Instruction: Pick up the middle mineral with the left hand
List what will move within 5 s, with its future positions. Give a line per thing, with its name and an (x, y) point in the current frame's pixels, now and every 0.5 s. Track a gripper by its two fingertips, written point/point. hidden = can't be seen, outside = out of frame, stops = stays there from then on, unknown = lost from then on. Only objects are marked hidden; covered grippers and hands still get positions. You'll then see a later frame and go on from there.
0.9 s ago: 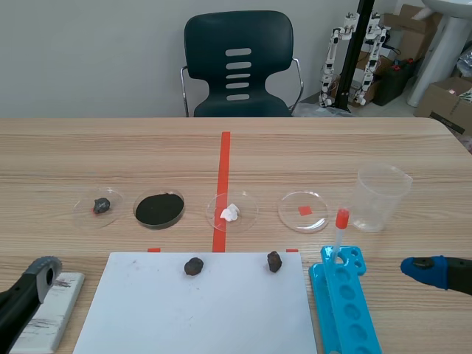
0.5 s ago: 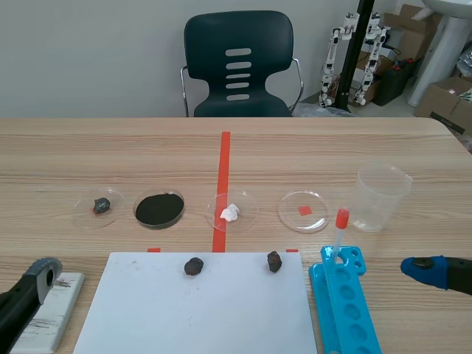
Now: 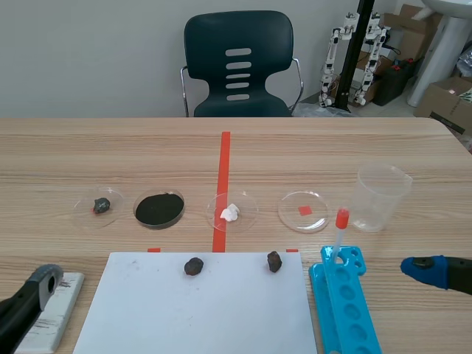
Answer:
dark brown mineral rock: (193, 266) (193, 266) (193, 266) (193, 266) (193, 266) (193, 266) (193, 266) hidden hidden hidden (74, 185)
robot's left gripper: outside/(42, 266) (41, 222)/(110, 250) (101, 236)/(167, 243) (138, 253)/(201, 252) (160, 255)/(221, 254) (158, 261)/(218, 261) (160, 261)/(219, 262) (179, 264)/(204, 264) (186, 264)/(198, 265) (156, 226)/(169, 225) (62, 186)/(78, 187)

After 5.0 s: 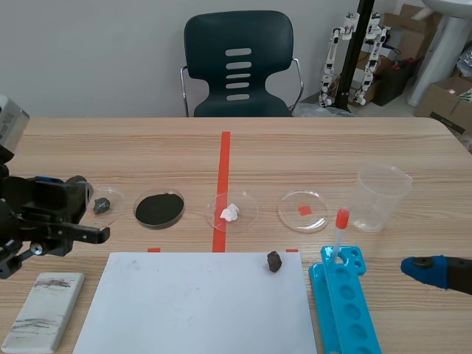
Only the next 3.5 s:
dark brown mineral rock: (74, 185) (35, 219) (28, 234) stops
robot's left gripper: (62, 186)/(78, 187) (15, 225)/(33, 232) (14, 230)/(32, 239) stops

